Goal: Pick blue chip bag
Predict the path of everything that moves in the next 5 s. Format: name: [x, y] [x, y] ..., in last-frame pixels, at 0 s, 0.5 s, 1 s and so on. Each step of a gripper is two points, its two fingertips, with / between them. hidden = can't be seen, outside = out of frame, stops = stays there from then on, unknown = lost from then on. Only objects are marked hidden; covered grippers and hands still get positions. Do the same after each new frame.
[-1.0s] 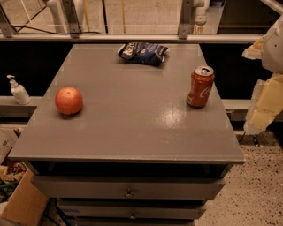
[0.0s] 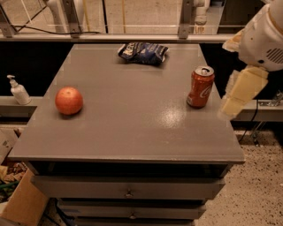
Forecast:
blue chip bag: [143, 53] [143, 53] [143, 53] [143, 53] [143, 53] [143, 53] [143, 53] [143, 53] [143, 53] [143, 53] [146, 48]
robot gripper with yellow fingers: [224, 117]/[224, 47] [189, 99]/[199, 38] [161, 80]/[179, 37] [144, 72]/[161, 39] [141, 70]/[157, 39] [145, 69]/[158, 41] [152, 67]/[162, 43] [152, 67]/[161, 45] [149, 67]/[157, 46] [148, 64]/[153, 49] [154, 56]/[156, 48]

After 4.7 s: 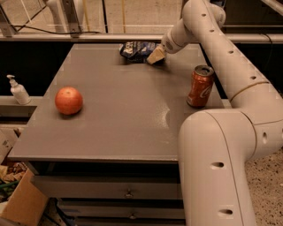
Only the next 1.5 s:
blue chip bag: [143, 52] [148, 46] [148, 36] [145, 27]
robot gripper with yellow fingers: [149, 62]/[153, 51] [156, 53]/[158, 46] [157, 42]/[158, 37] [156, 34]/[157, 30]

